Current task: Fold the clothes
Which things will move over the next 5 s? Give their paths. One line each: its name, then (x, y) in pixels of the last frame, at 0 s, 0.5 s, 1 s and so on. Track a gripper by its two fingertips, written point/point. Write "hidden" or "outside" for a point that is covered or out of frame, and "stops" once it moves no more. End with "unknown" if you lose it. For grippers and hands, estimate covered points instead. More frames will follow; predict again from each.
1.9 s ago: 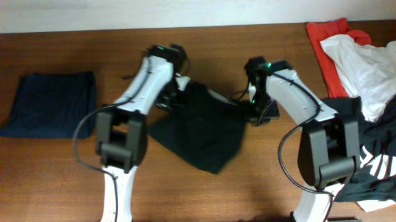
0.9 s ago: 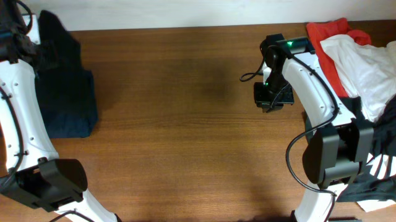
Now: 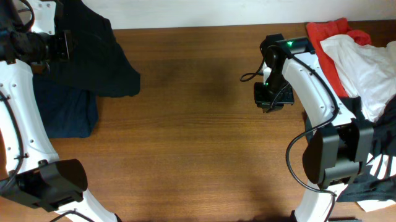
black folded garment: (87, 54) (73, 68) (60, 81) (56, 97) (57, 105) stops
robot's left gripper: (76, 44)/(77, 44) (72, 54)/(72, 54) (32, 74)/(33, 74) (10, 91)/(40, 80) (44, 77)/(67, 66) (136, 85)/(162, 86) (132, 120)/(161, 121) (112, 134)/(146, 139) (96, 147)/(135, 155) (97, 152)/(136, 159) (97, 154)/(136, 161)
robot's right gripper: (264, 111)/(266, 111) (264, 112)/(267, 112) (264, 113)/(267, 113) (265, 113)/(267, 114) (262, 113)/(269, 113) (243, 117)/(272, 119) (245, 124)/(274, 125) (262, 126)/(294, 124) (270, 139)/(303, 138) (270, 142)/(304, 141) (282, 139)/(317, 134)

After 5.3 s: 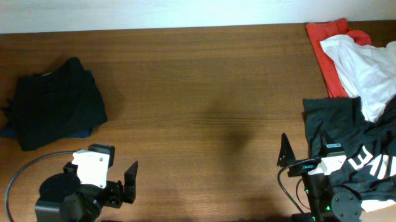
robot's left gripper: (98, 156)/(136, 163) (99, 169)/(137, 176) (99, 169)/(137, 176) (99, 169)/(137, 176) (99, 169)/(137, 176) (99, 165)/(136, 169) (103, 144)/(138, 147) (103, 141)/(137, 142) stops
robot's right gripper: (284, 134)/(320, 130) (274, 136)/(305, 132) stops

